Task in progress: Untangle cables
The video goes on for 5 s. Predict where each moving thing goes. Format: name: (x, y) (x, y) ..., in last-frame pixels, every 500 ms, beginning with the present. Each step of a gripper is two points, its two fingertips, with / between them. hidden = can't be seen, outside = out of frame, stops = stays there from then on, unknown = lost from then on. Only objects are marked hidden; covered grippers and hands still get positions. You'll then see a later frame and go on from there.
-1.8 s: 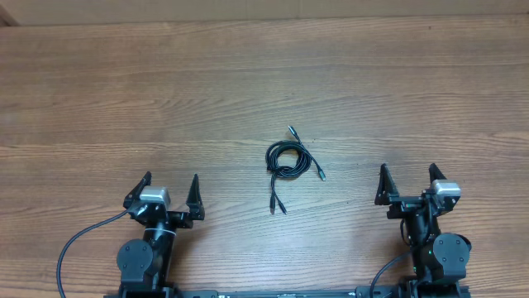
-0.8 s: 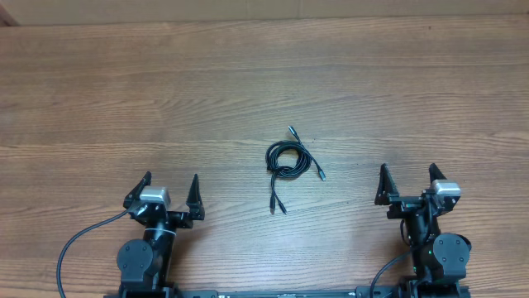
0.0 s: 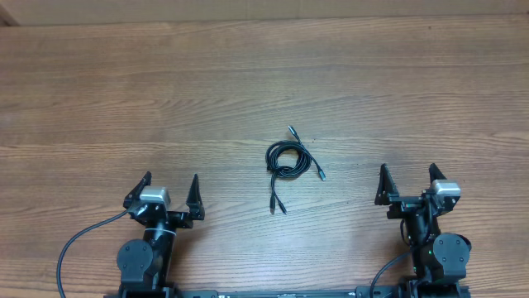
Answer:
black cable bundle: (290, 163) (290, 163) (290, 163) (290, 163) (290, 163) (290, 163) (290, 163) (290, 163) (282, 164) (273, 172) (272, 175)
robot's left gripper: (151, 174)/(194, 176) (149, 173)/(193, 175) (154, 172)/(197, 176) (148, 169)/(194, 175) (165, 154)/(208, 163) (210, 142)/(244, 157) (236, 145)/(262, 156) (271, 140)/(285, 152) (271, 149)/(271, 149) (243, 154)/(271, 149) (239, 156)/(269, 157)

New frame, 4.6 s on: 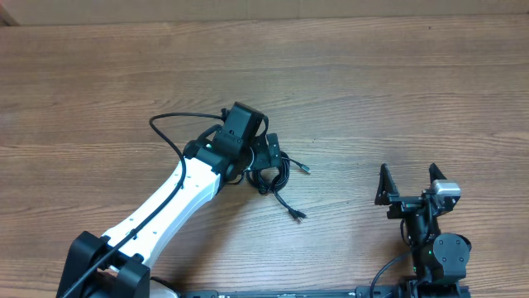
black cable bundle: (272, 175) (272, 175) (272, 175) (270, 179) (274, 169) (283, 148) (274, 141) stops
robot's left gripper: (239, 158)/(276, 150) (239, 159)/(267, 160) (243, 175)/(264, 176) (257, 175)/(259, 175) (264, 157)/(264, 157) (270, 140)/(270, 140) (258, 138)/(258, 138) (256, 139)/(256, 139) (273, 149)/(273, 149) (267, 145)/(267, 145) (262, 153)/(262, 153)
robot's right gripper: (385, 166)/(428, 165) (385, 166)/(428, 165) (385, 166)/(428, 165) (385, 166)/(428, 165) (385, 166)/(428, 165) (377, 168)/(413, 165) (353, 186)/(365, 181) (346, 187)/(366, 184) (329, 185)/(333, 185) (320, 185)/(326, 190) (293, 198)/(305, 196)

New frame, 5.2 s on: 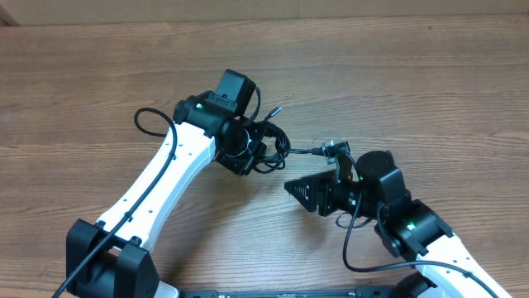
black cable bundle: (270, 147) (276, 148) (261, 147) (250, 141) (248, 141) (266, 146) (268, 142) (263, 142) (269, 145) (278, 147) (287, 149)
robot's left gripper: (262, 158)/(263, 158) (270, 160)/(270, 160) (256, 153)/(256, 153) (238, 145)/(238, 145) (240, 143)/(240, 143) (258, 149)/(258, 149) (261, 143)/(261, 142) (246, 139)/(246, 139) (251, 140)/(252, 140) (270, 141)/(271, 141) (284, 145)/(285, 145)
robot's right gripper: (286, 184)/(298, 180) (284, 164)/(287, 164) (299, 188)/(299, 188) (291, 197)/(308, 194) (273, 189)/(296, 174) (270, 179)/(296, 161) (280, 168)/(281, 168) (273, 178)/(273, 178) (278, 170)/(278, 170) (288, 151)/(288, 151) (283, 153)/(283, 153)

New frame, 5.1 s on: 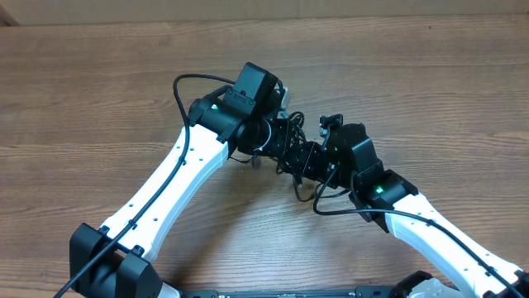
black cable bundle: (289, 149) (287, 142) (284, 135) (280, 135) (275, 141) (290, 152) (315, 148) (375, 118) (394, 125) (387, 124) (344, 135)
robot's left gripper: (289, 146)/(289, 146) (299, 143)/(299, 143) (281, 131)/(281, 131) (290, 133)/(290, 133) (269, 136)/(269, 136) (283, 148)/(283, 149) (294, 179)/(295, 179) (291, 194)/(291, 194) (297, 167)/(297, 169) (292, 157)/(295, 162) (281, 146)/(281, 146)
robot's right gripper: (284, 152)/(284, 152) (285, 140)/(298, 148) (292, 140)/(319, 153) (306, 147)/(339, 155) (306, 151)/(340, 153) (301, 144)/(335, 138) (316, 119)/(356, 118) (400, 106)/(437, 126) (386, 109)/(420, 126) (392, 122)/(410, 134) (337, 134)/(337, 134)

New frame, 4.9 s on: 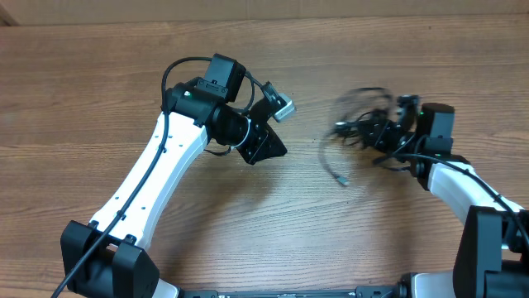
black cable bundle: (358, 127) (289, 168) (290, 168) (292, 168) (295, 161) (276, 150) (277, 164) (276, 168) (262, 144) (271, 159) (276, 158)
robot's left gripper: (284, 151)/(285, 151) (257, 132)/(275, 141) (252, 128)/(285, 143) (295, 149)/(322, 159) (300, 159)/(300, 159) (280, 142)/(280, 142) (280, 151)/(280, 152) (283, 154)/(284, 154) (214, 108)/(215, 108) (193, 112)/(215, 107) (213, 134)/(244, 128)
robot's right gripper: (356, 125)/(356, 125) (302, 154)/(315, 154) (324, 139)/(351, 138) (351, 131)/(384, 130) (350, 143)/(384, 146) (328, 152)/(354, 157) (328, 129)/(342, 144) (304, 146)/(306, 149) (326, 159)/(326, 159) (327, 145)/(344, 169) (329, 147)/(351, 172)

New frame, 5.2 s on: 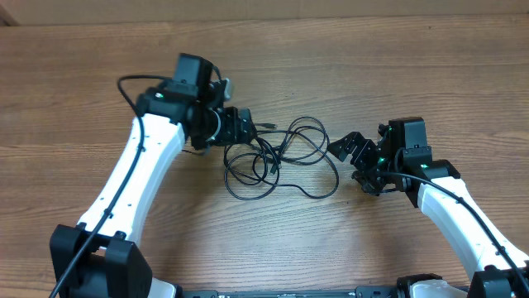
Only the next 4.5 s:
robot's left gripper: (226, 140)/(258, 135) (227, 150)/(260, 146) (224, 153)/(261, 149) (226, 149)/(261, 145) (227, 149)/(260, 144) (226, 151)/(261, 145) (231, 151)/(267, 147) (255, 152)/(286, 153) (261, 157)/(278, 154) (265, 148)/(282, 145)
robot's right gripper: (329, 148)/(351, 173) (329, 148)/(351, 173) (329, 148)/(351, 173) (329, 148)/(351, 173) (329, 148)/(351, 173) (323, 143)/(343, 166) (340, 149)/(362, 167) (361, 166)/(388, 189) (358, 164)/(384, 190) (355, 165)/(382, 192)

